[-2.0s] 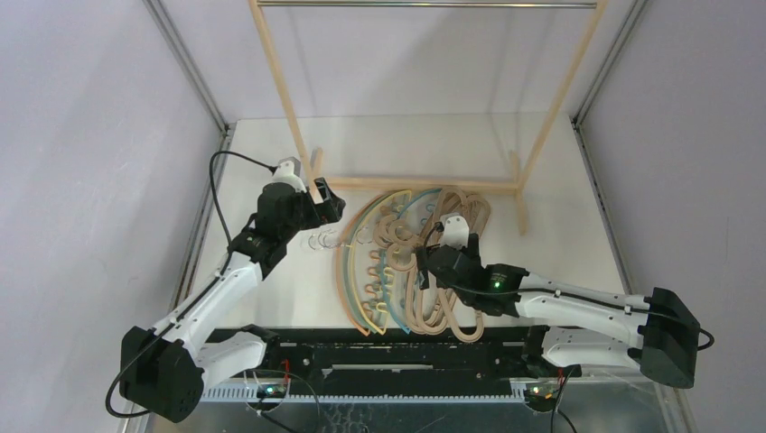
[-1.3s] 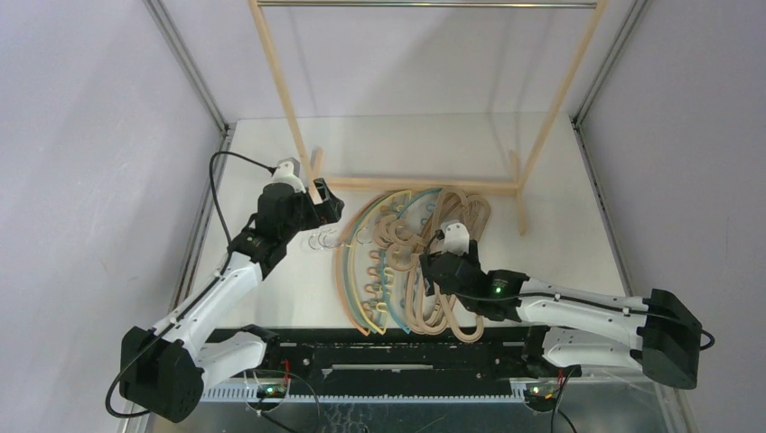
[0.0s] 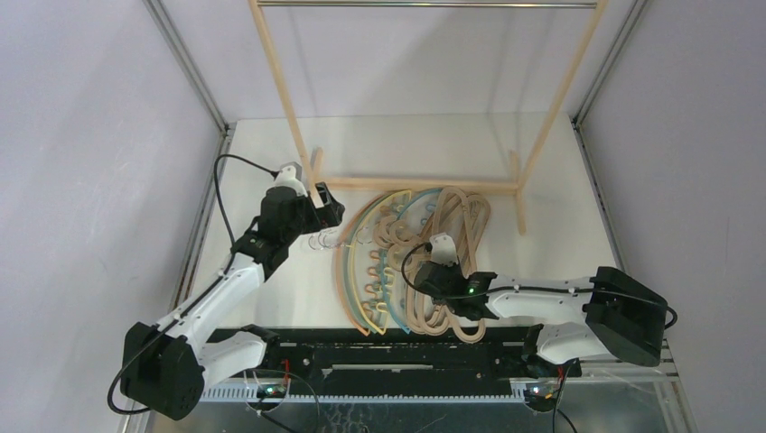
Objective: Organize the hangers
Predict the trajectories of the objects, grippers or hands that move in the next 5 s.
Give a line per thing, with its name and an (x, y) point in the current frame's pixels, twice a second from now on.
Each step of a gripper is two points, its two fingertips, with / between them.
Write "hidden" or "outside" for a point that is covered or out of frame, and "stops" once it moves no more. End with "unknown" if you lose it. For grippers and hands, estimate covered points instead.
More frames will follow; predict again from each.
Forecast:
beige plastic hanger: (445, 262) (448, 262) (445, 230) (456, 126) (467, 76) (469, 66) (479, 58) (498, 57) (515, 56) (524, 62) (508, 67)
robot's right gripper: (436, 286)/(449, 281) (442, 283)/(442, 283) (438, 256)/(438, 256) (438, 158)/(438, 158) (443, 98)/(443, 98) (445, 82)/(445, 82) (453, 70)/(453, 70) (472, 70)/(472, 70) (485, 65)/(485, 65) (497, 67)/(501, 69) (503, 61)/(511, 66)

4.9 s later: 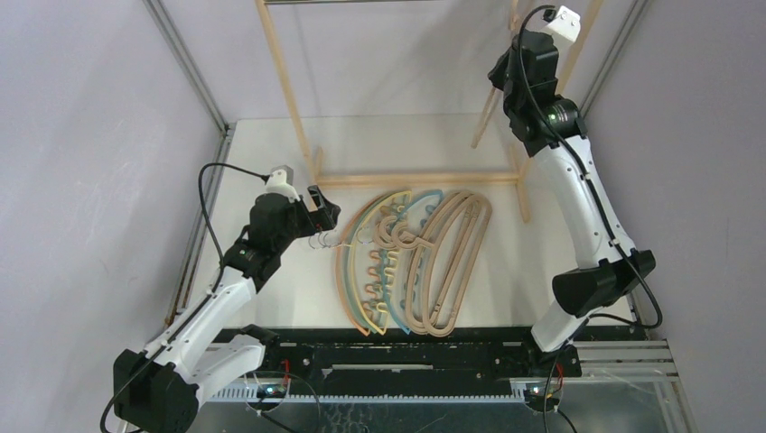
beige plastic hanger: (511, 67) (527, 72) (567, 78) (572, 84) (573, 90) (572, 85) (571, 87) (566, 89) (563, 87) stops
beige plastic hanger: (442, 257) (442, 257) (442, 257) (442, 257) (442, 257) (442, 257) (442, 257) (442, 257) (444, 258) (452, 259) (457, 260)
robot's right gripper: (504, 60)/(512, 64) (508, 90)/(518, 95) (546, 102)/(548, 103) (537, 116)/(562, 134) (549, 131)/(580, 151) (533, 163)/(566, 174) (448, 238)/(474, 233) (419, 279)/(440, 275) (417, 284)/(434, 282) (426, 282)/(440, 282) (433, 283)/(448, 282)

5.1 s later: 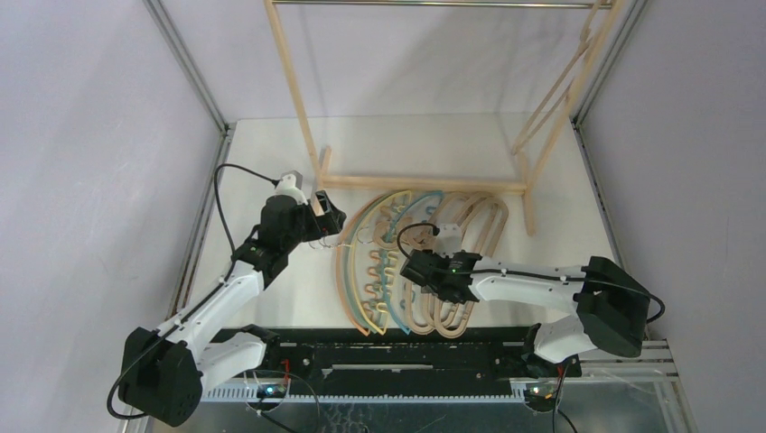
beige plastic hanger: (458, 261) (458, 261) (459, 262) (454, 248) (422, 174) (418, 93) (434, 65) (467, 64) (509, 68) (475, 79) (475, 81)
robot's right gripper: (432, 281)/(451, 281) (437, 285)/(454, 285) (446, 289)/(446, 289) (441, 278)/(441, 278) (402, 214)/(402, 214) (394, 118)/(394, 118) (407, 93)/(407, 93) (439, 88)/(439, 88) (462, 96)/(485, 106) (448, 133)/(483, 141) (474, 182)/(514, 190)

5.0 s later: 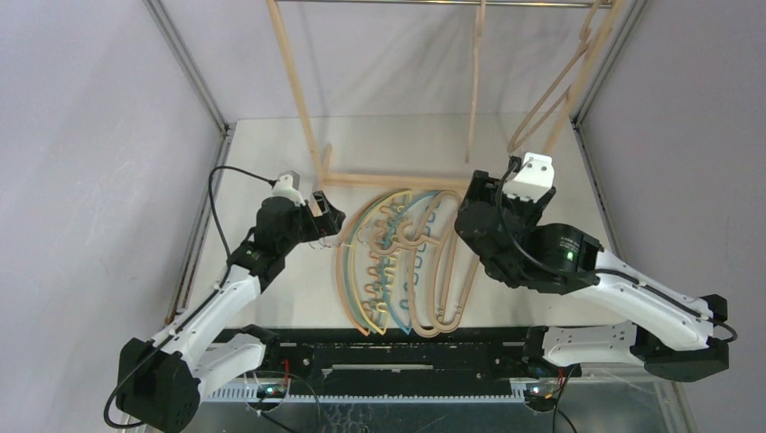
beige plastic hanger: (451, 256) (451, 256) (451, 256) (451, 256) (452, 255) (444, 243) (404, 196) (364, 127) (372, 84) (396, 62) (409, 63)
robot's right gripper: (475, 184)/(515, 192) (432, 252)/(464, 248) (426, 288)/(443, 285) (425, 289)/(439, 287) (433, 291)/(433, 291) (431, 280)/(431, 280) (394, 246)/(394, 246) (351, 173)/(351, 173) (357, 123)/(357, 123) (377, 94)/(377, 94) (382, 94)/(382, 94)

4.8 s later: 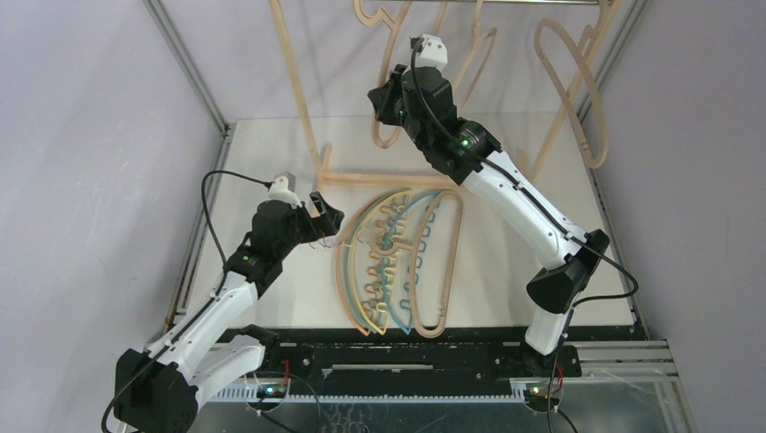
beige plastic hanger: (572, 84) (564, 78) (567, 81) (567, 79) (568, 80) (569, 79) (569, 79) (571, 77) (571, 74) (562, 69) (562, 72)
beige plastic hanger: (466, 80) (472, 69) (480, 72) (465, 68) (464, 70) (473, 71) (481, 70) (496, 69) (523, 68) (523, 69) (515, 66)
beige plastic hanger: (405, 60) (418, 68) (438, 71) (423, 76) (425, 69) (434, 63) (444, 62) (467, 60) (493, 60) (488, 57) (472, 57)
robot's right gripper: (380, 94)/(380, 94) (394, 107)/(394, 107) (408, 111)/(408, 111) (395, 121)/(395, 121) (397, 109)/(397, 109) (408, 95)/(408, 95) (413, 96)/(413, 96) (433, 92)/(433, 92) (455, 91)/(455, 91) (452, 87)/(452, 87) (435, 89)/(435, 89)

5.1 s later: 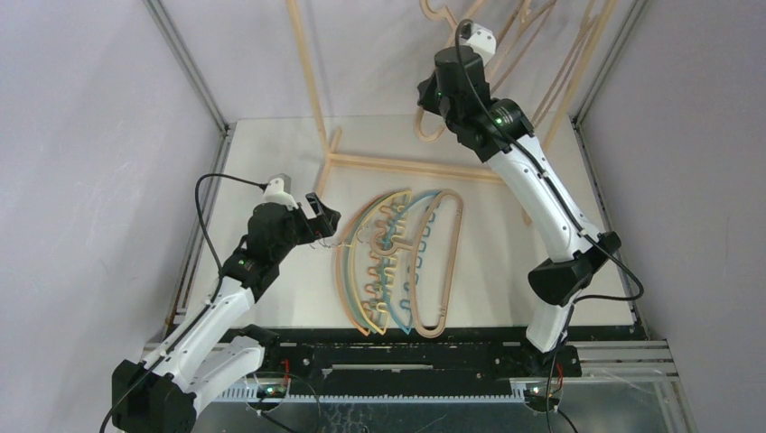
beige plastic hanger: (512, 65) (509, 69) (516, 65) (516, 68) (519, 67) (531, 68) (536, 71) (538, 71) (537, 72) (533, 73) (530, 72)
beige plastic hanger: (468, 57) (450, 54) (464, 53) (482, 53) (500, 58) (484, 65) (483, 70) (489, 68) (494, 67) (494, 68) (496, 73)
robot's right gripper: (427, 89)/(427, 89) (414, 83)/(414, 83) (432, 79)/(432, 79) (441, 77)/(441, 77) (466, 82)/(470, 83) (452, 94)/(477, 104) (439, 122)/(478, 128) (460, 172)/(500, 176) (413, 281)/(439, 274) (404, 299)/(417, 295) (418, 297)/(419, 297)

